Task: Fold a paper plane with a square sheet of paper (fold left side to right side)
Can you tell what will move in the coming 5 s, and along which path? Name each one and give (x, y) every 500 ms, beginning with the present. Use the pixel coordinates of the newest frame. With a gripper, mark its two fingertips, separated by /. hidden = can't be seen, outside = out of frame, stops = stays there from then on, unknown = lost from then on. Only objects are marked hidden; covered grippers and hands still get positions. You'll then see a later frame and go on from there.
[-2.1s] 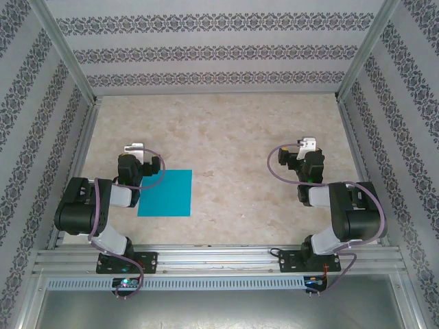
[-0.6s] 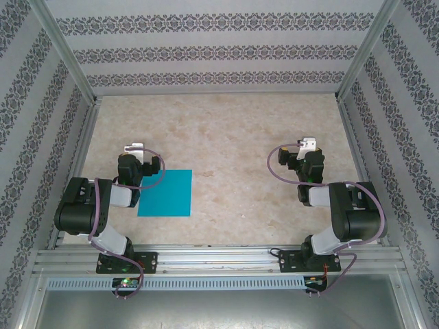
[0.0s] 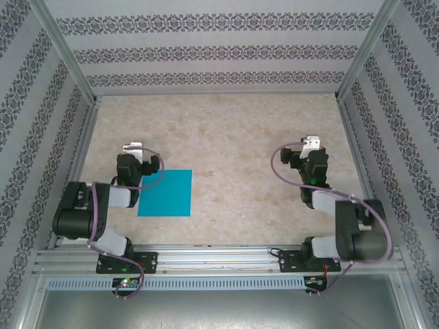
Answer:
teal square paper sheet: (165, 193) (165, 193) (165, 193) (196, 182) (217, 174) (216, 174) (216, 174) (217, 174) (216, 173) (214, 171) (220, 159)
robot's left gripper: (130, 153)/(153, 154) (127, 150)/(150, 145) (159, 193)/(171, 185) (189, 189)/(199, 183) (213, 178)/(223, 172) (208, 174)/(220, 167) (197, 180)/(205, 176) (197, 183)/(204, 179) (198, 182)/(205, 179) (198, 182)/(207, 178) (177, 164)/(189, 159)
robot's right gripper: (287, 146)/(311, 146) (284, 144)/(307, 148) (260, 167)/(277, 173) (265, 169)/(285, 176) (270, 173)/(291, 181) (265, 164)/(287, 170) (230, 154)/(252, 153) (221, 164)/(242, 161) (215, 169)/(235, 166) (214, 172)/(224, 171) (218, 161)/(224, 161)

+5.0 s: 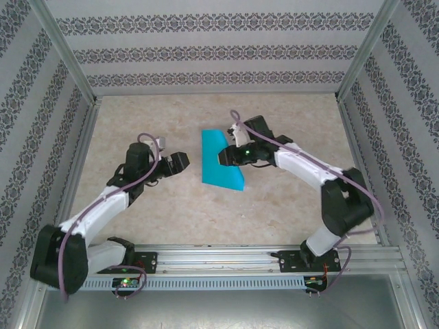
teal square paper sheet: (220, 159) (219, 156) (213, 162) (217, 168) (213, 185) (215, 185) (219, 185) (223, 184) (225, 183) stops
robot's left gripper: (177, 163)/(189, 159) (185, 151)/(193, 159) (201, 156)/(202, 158) (201, 167)/(201, 167) (198, 183)/(198, 183) (197, 181)/(202, 179) (210, 176)/(217, 173) (219, 179)/(223, 178) (221, 178)/(222, 177) (220, 178)/(223, 177) (209, 178)/(219, 177)
robot's right gripper: (218, 161)/(224, 161) (222, 158)/(224, 156) (216, 163)/(219, 160) (237, 155)/(249, 155) (237, 176)/(240, 176) (235, 184)/(235, 184) (234, 184)/(235, 184) (234, 182)/(235, 183) (231, 172)/(239, 176) (227, 181)/(227, 181) (233, 183)/(233, 183)

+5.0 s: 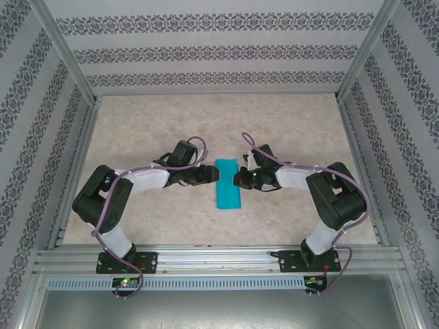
robot's left gripper: (210, 180)/(219, 178) (216, 183)/(225, 182) stops
robot's right gripper: (234, 183)/(234, 183) (234, 183)/(235, 184) (239, 175)/(246, 177) (252, 172)/(261, 175) (253, 173)/(261, 176) (253, 173)/(262, 176) (253, 174)/(262, 177) (253, 174)/(262, 177) (253, 175)/(261, 178) (244, 183)/(245, 183) (234, 188)/(234, 188)

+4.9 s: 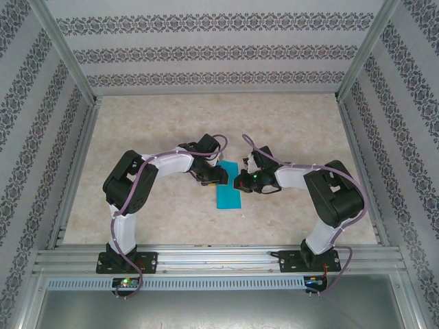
robot's left gripper: (217, 185)/(225, 185) (216, 185)/(227, 185) (215, 180)/(218, 180) (223, 186)/(223, 186) (218, 189)/(218, 189) (210, 187)/(210, 187) (221, 186)/(221, 186) stops
robot's right gripper: (234, 187)/(234, 187) (234, 188)/(234, 188) (233, 187)/(233, 187) (234, 187)/(234, 187) (234, 187)/(234, 187) (234, 187)/(234, 187) (234, 187)/(234, 187) (234, 187)/(234, 187) (233, 182)/(233, 182) (225, 178)/(225, 179) (226, 179)/(226, 179)

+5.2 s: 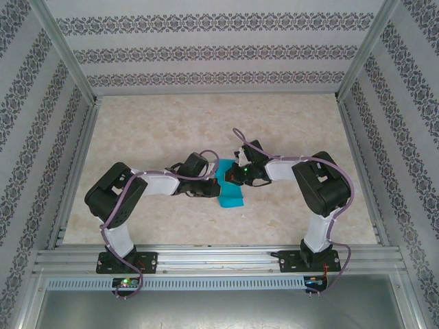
robot's left gripper: (219, 194)/(220, 194) (212, 203)/(212, 203) (222, 195)/(222, 195) (222, 198)/(222, 198) (219, 207)/(220, 207) (217, 213)/(217, 213) (225, 193)/(225, 193) (223, 197)/(224, 196) (223, 197)/(224, 197) (224, 195)/(225, 195) (225, 185)/(225, 185)
robot's right gripper: (226, 180)/(226, 180) (226, 180)/(226, 180) (226, 180)/(226, 180) (226, 180)/(227, 180) (226, 182)/(226, 182) (227, 182)/(227, 182) (227, 181)/(227, 181) (229, 179)/(229, 179) (232, 185)/(232, 185) (233, 197)/(233, 197) (234, 197)/(234, 197)

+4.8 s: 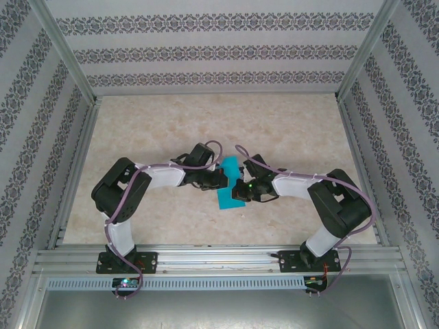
robot's left gripper: (227, 186)/(228, 186) (224, 185)/(224, 185) (220, 181)/(220, 181) (213, 167)/(214, 167) (209, 165)/(209, 165) (220, 167)/(220, 167) (220, 165)/(220, 165) (215, 156)/(215, 156) (208, 160)/(208, 160) (218, 177)/(218, 176) (218, 177)/(218, 177)

